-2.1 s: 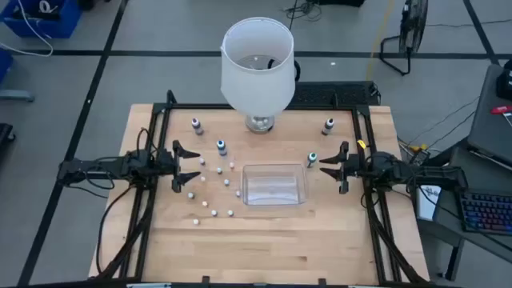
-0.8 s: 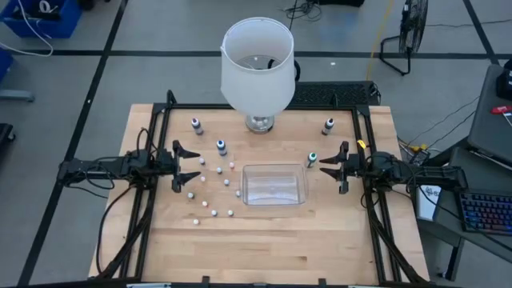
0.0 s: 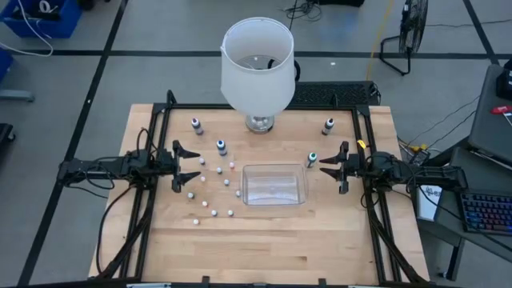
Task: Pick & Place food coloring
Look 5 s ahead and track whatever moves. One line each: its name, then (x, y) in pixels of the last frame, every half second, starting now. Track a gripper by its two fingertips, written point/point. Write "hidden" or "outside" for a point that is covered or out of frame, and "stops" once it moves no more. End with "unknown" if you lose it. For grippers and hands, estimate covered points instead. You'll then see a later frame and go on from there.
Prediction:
robot's left gripper: (202, 156)/(202, 172) (202, 156)/(202, 172) (202, 156)/(202, 172) (201, 152)/(202, 169) (195, 145)/(201, 156) (189, 142)/(200, 150) (194, 151)/(205, 159) (193, 153)/(204, 163) (196, 155)/(206, 165) (197, 158)/(204, 165) (202, 159)/(204, 162)

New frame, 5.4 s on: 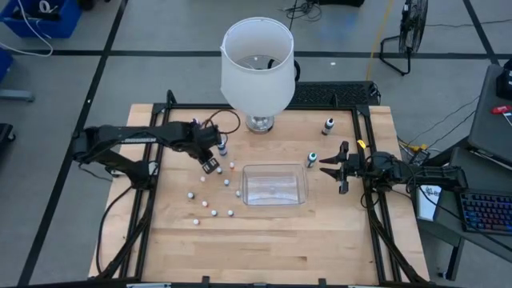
robot's left gripper: (209, 154)/(210, 156) (246, 156)/(246, 160) (255, 178)/(254, 181) (260, 180)/(259, 183) (258, 182)/(257, 185) (258, 178)/(256, 188) (248, 156)/(247, 167) (232, 149)/(234, 159) (232, 157)/(233, 167) (231, 159)/(233, 170) (233, 162)/(235, 172)

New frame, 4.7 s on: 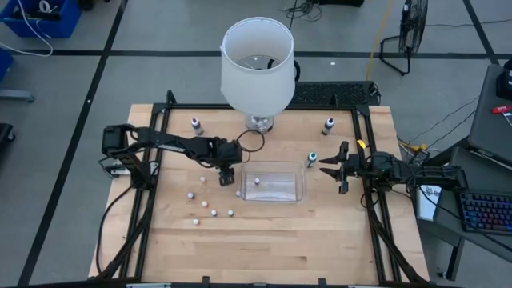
robot's left gripper: (232, 161)/(233, 171) (233, 162)/(234, 172) (232, 164)/(233, 171) (231, 169)/(232, 172) (240, 165)/(240, 168) (270, 155)/(270, 159) (286, 166)/(285, 169) (280, 180)/(279, 183) (279, 181)/(278, 184) stops

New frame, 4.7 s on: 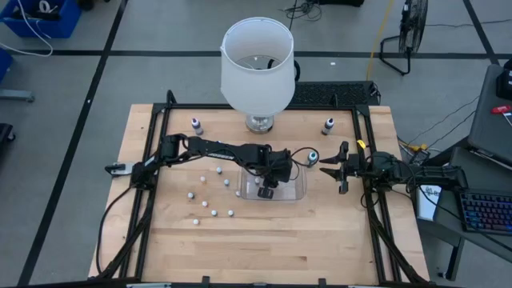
robot's left gripper: (278, 181)/(277, 185) (278, 178)/(277, 184) (256, 162)/(256, 170) (218, 160)/(222, 173) (213, 159)/(218, 170) (216, 161)/(222, 171) (218, 161)/(224, 171) (217, 162)/(223, 173) (217, 162)/(222, 171) (219, 166)/(220, 168) (230, 171)/(231, 174)

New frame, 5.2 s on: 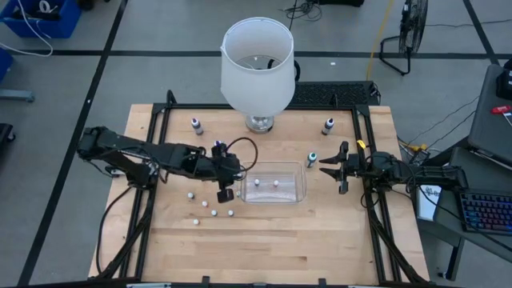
robot's left gripper: (241, 172)/(242, 175) (267, 182)/(267, 185) (270, 183)/(270, 186) (269, 182)/(269, 188) (270, 178)/(270, 187) (251, 166)/(250, 176) (220, 167)/(221, 176) (205, 170)/(210, 177) (204, 176)/(209, 181) (201, 178)/(207, 184) (203, 176)/(204, 178)

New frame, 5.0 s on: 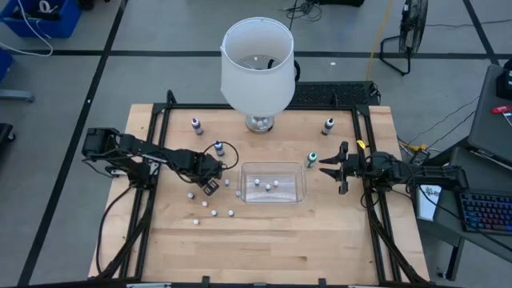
robot's left gripper: (203, 176)/(204, 178) (230, 167)/(231, 169) (252, 178)/(252, 181) (254, 187)/(254, 190) (254, 189)/(254, 192) (254, 189)/(255, 195) (256, 187)/(257, 192) (239, 165)/(241, 170) (225, 175)/(227, 179) (222, 173)/(228, 184) (222, 177)/(228, 187)

